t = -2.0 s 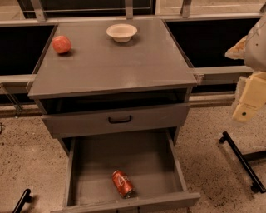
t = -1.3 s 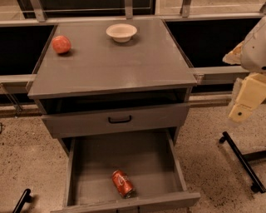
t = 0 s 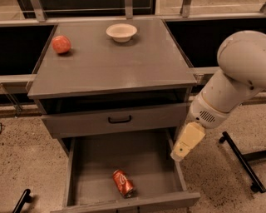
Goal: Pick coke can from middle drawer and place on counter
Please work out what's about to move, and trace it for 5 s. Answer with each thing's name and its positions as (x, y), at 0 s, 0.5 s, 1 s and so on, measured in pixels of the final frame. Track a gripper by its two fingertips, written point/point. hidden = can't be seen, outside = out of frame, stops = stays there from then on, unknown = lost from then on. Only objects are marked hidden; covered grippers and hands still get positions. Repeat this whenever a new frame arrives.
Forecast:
robot gripper with yellow fingers: (176, 158)/(174, 151) (152, 167)/(152, 160) (144, 169)/(144, 162) (137, 172)/(137, 164) (121, 187)/(122, 179) (119, 185)/(121, 177) (118, 186)/(121, 178) (115, 188)/(119, 177) (112, 191)/(121, 178) (115, 190)/(125, 178) (116, 189)/(126, 179)

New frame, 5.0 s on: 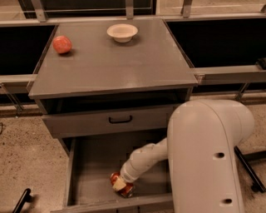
red coke can: (122, 185) (123, 185) (125, 184) (124, 180) (123, 171) (121, 163) (123, 132) (128, 123) (138, 102) (148, 87) (153, 77)
robot gripper with yellow fingers: (116, 189)/(126, 179) (116, 190)/(126, 179) (119, 190)/(128, 178) (118, 186)/(126, 172) (117, 178)/(121, 160) (116, 173)/(116, 151) (118, 144)/(116, 121) (123, 134)/(121, 113) (133, 113)/(132, 93) (143, 97)/(142, 77) (148, 87)/(147, 68)

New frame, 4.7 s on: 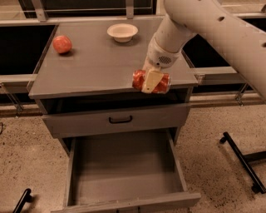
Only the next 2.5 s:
red coke can: (151, 82) (153, 74) (156, 67) (159, 60) (165, 55) (164, 51)
robot gripper with yellow fingers: (146, 92)/(145, 72) (149, 84)/(148, 65) (151, 76)/(152, 59) (154, 68)/(156, 52) (158, 62)/(162, 47) (157, 59)/(161, 44)

